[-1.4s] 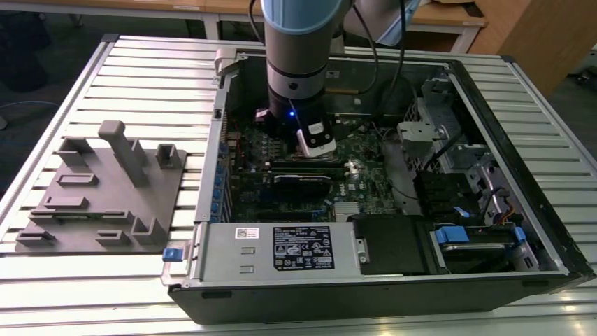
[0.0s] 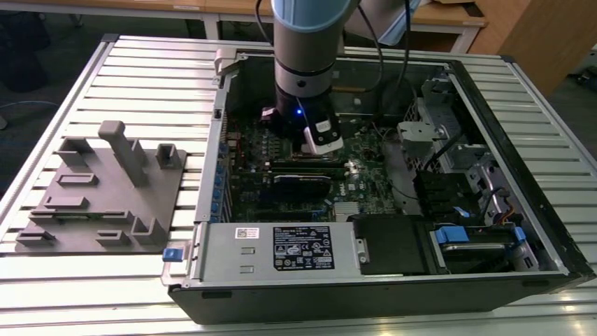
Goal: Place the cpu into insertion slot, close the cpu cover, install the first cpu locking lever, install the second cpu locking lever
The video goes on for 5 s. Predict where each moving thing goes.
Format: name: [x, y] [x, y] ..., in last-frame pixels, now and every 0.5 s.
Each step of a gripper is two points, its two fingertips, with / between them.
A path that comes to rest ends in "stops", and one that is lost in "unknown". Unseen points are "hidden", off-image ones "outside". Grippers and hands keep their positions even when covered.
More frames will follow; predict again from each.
gripper: [297, 149]/[297, 149] [297, 148]/[297, 148] [297, 147]/[297, 147] [301, 147]/[301, 147] [305, 147]/[305, 147] [307, 146]/[307, 146] [307, 144]/[307, 144] [311, 144]/[310, 144] stops

